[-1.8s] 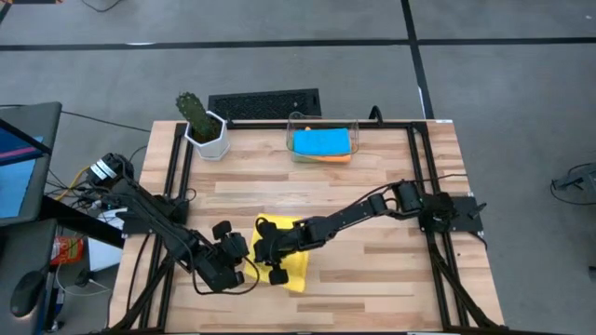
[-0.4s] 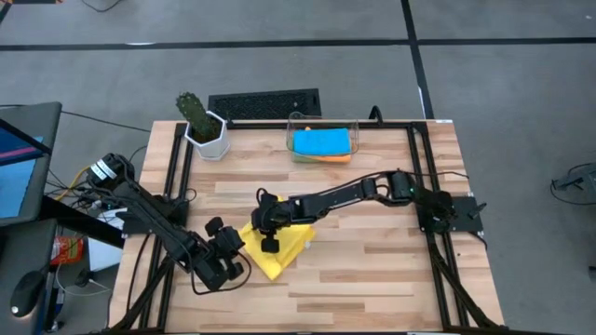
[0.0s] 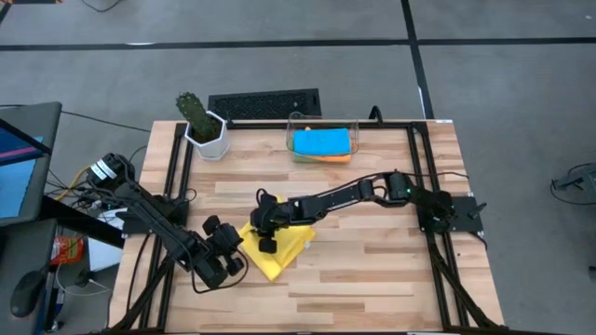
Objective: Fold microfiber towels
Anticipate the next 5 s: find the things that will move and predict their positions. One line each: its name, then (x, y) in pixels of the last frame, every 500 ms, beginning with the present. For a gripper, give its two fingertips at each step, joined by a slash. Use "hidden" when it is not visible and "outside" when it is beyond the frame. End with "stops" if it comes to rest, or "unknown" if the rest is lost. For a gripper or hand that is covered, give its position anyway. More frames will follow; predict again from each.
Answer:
robot's left gripper: (243, 240)/(243, 240) (245, 238)/(245, 238) (247, 233)/(247, 233) stops
robot's right gripper: (251, 231)/(251, 224) (246, 222)/(247, 213) (253, 221)/(254, 211) (273, 247)/(272, 237) (284, 280)/(283, 270) (280, 268)/(280, 261) (279, 281)/(277, 266) (277, 275)/(275, 259) (277, 275)/(275, 258) (277, 270)/(276, 254) (277, 258)/(277, 243)

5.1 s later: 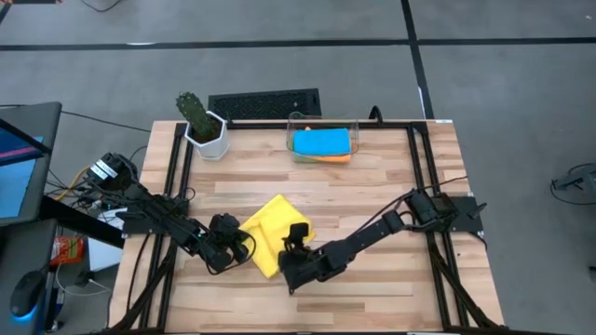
robot's left gripper: (249, 236)/(249, 236) (249, 235)/(249, 235) (246, 233)/(246, 233) (246, 232)/(246, 232) (246, 231)/(246, 231) (246, 231)/(246, 231) (246, 232)/(246, 232) (253, 238)/(253, 238) (251, 232)/(251, 232) (256, 231)/(256, 231) (258, 222)/(258, 222)
robot's right gripper: (281, 253)/(281, 238) (270, 269)/(272, 252) (274, 276)/(275, 260) (272, 272)/(271, 256) (273, 273)/(271, 257) (272, 269)/(270, 253) (271, 261)/(270, 253) (275, 253)/(275, 251) (276, 245)/(276, 243) stops

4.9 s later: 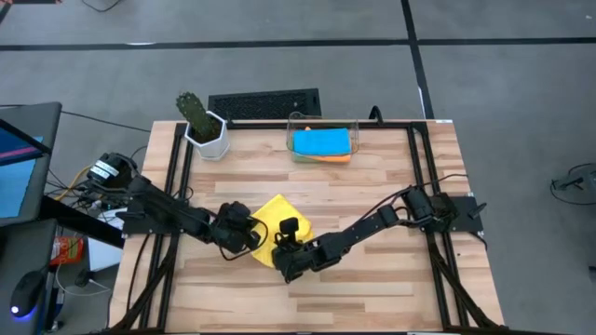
robot's right gripper: (275, 243)/(275, 242) (278, 249)/(278, 246) (289, 255)/(289, 249) (276, 266)/(277, 259) (273, 267)/(273, 267) (278, 268)/(278, 267) (278, 262)/(278, 261) (286, 258)/(287, 257) (287, 258)/(287, 257) (289, 259)/(289, 258) (272, 262)/(273, 261)

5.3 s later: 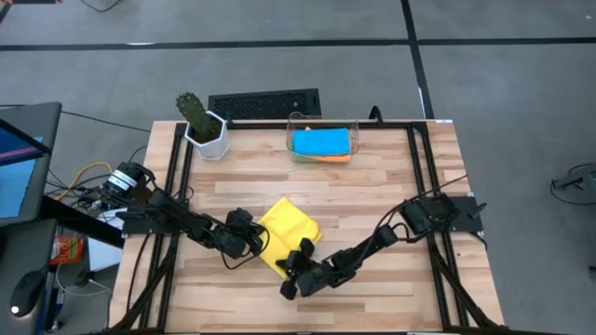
yellow microfiber towel: (285, 237) (285, 238) (286, 239) (290, 240) (291, 240) (295, 245) (301, 249) (304, 249) (305, 250) (300, 257) (299, 261)
robot's left gripper: (264, 231)/(264, 231) (264, 229)/(264, 229) (262, 232)/(262, 232) (265, 233)/(265, 233) (267, 234)/(267, 234) (267, 237)/(267, 237) (276, 249)/(276, 249) (284, 252)/(284, 252) (283, 250)/(283, 250) (275, 268)/(275, 268) (279, 271)/(279, 271)
robot's right gripper: (276, 263)/(277, 262) (281, 266)/(281, 265) (280, 268)/(281, 267) (274, 264)/(274, 263) (284, 277)/(284, 276) (289, 283)/(290, 282) (308, 282)/(309, 280) (312, 269)/(312, 268) (310, 272)/(311, 271) (318, 275)/(319, 274) (312, 283)/(313, 282)

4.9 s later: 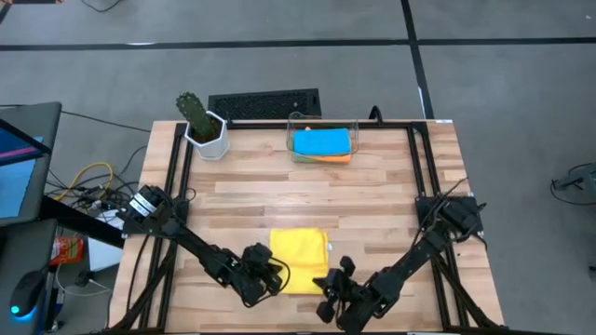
robot's left gripper: (279, 271)/(279, 271) (277, 267)/(277, 267) (272, 287)/(272, 287) (270, 287)/(270, 287) (277, 284)/(277, 284) (273, 264)/(274, 266) (280, 236)/(285, 242) (271, 231)/(277, 235) (265, 228)/(271, 232) (268, 230)/(275, 233) (273, 228)/(273, 228)
robot's right gripper: (314, 279)/(314, 278) (316, 291)/(317, 290) (314, 290)/(315, 289) (310, 288)/(310, 287) (315, 292)/(316, 291) (328, 265)/(331, 259) (324, 240)/(336, 231) (319, 248)/(332, 240) (316, 245)/(329, 239) (318, 244)/(329, 238) (321, 243)/(327, 239)

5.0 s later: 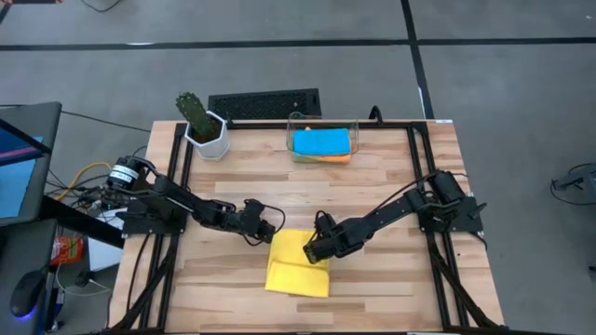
yellow microfiber towel: (298, 262) (300, 262) (304, 267) (305, 275) (307, 288) (308, 292) (308, 293) stops
robot's left gripper: (273, 228)/(273, 228) (273, 229)/(273, 229) (280, 239)/(280, 239) (284, 255)/(284, 255) (277, 279)/(277, 279) (274, 283)/(274, 283) (274, 282)/(274, 282) (276, 289)/(276, 289) (272, 294)/(273, 296) (279, 281)/(280, 284) (280, 302)/(280, 302)
robot's right gripper: (321, 243)/(327, 239) (323, 241)/(323, 240) (324, 245)/(324, 244) (328, 259)/(329, 258) (333, 281)/(333, 280) (331, 294)/(332, 290) (331, 298)/(334, 287) (336, 306)/(338, 292) (330, 310)/(332, 296) (323, 308)/(324, 299) (330, 306)/(330, 302)

